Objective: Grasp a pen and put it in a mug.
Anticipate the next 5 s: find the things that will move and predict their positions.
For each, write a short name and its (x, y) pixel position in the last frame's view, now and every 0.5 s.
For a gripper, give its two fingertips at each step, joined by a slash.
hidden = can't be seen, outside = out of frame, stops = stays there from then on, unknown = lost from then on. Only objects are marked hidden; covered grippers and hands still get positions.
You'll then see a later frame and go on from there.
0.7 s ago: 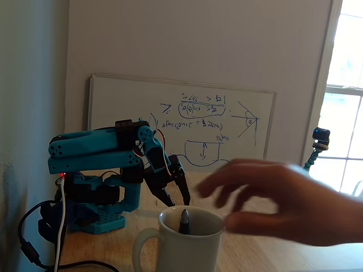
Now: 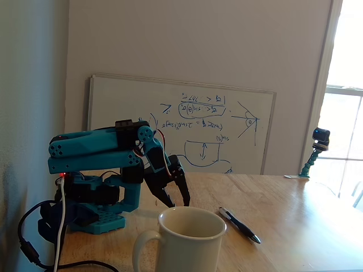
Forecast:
dark blue and silver pen: (239, 225) (239, 225) (238, 225) (239, 225) (239, 225) (239, 225) (239, 225) (239, 225) (238, 225) (235, 224) (254, 200)
black robot gripper: (175, 209)/(187, 206) (174, 209)/(187, 207) (174, 209)/(187, 207) (175, 204)/(186, 200) (182, 194)/(196, 189) (205, 196)/(224, 194) (227, 214)/(248, 214) (233, 221)/(253, 223) (230, 225)/(248, 227) (229, 223)/(237, 223) (253, 198)/(259, 197)

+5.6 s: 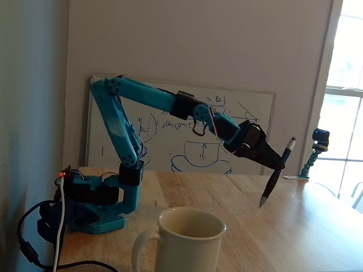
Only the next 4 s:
dark blue and silver pen: (278, 172) (278, 129) (240, 139) (223, 157) (218, 189) (206, 237) (194, 246) stops
black robot gripper: (282, 169)/(285, 166) (280, 126)/(283, 123) (244, 137)/(248, 135) (227, 155)/(232, 153) (224, 173)/(230, 171) (235, 171)/(238, 165) (253, 166)/(255, 158) (243, 175)/(247, 170) (206, 195)/(212, 190)

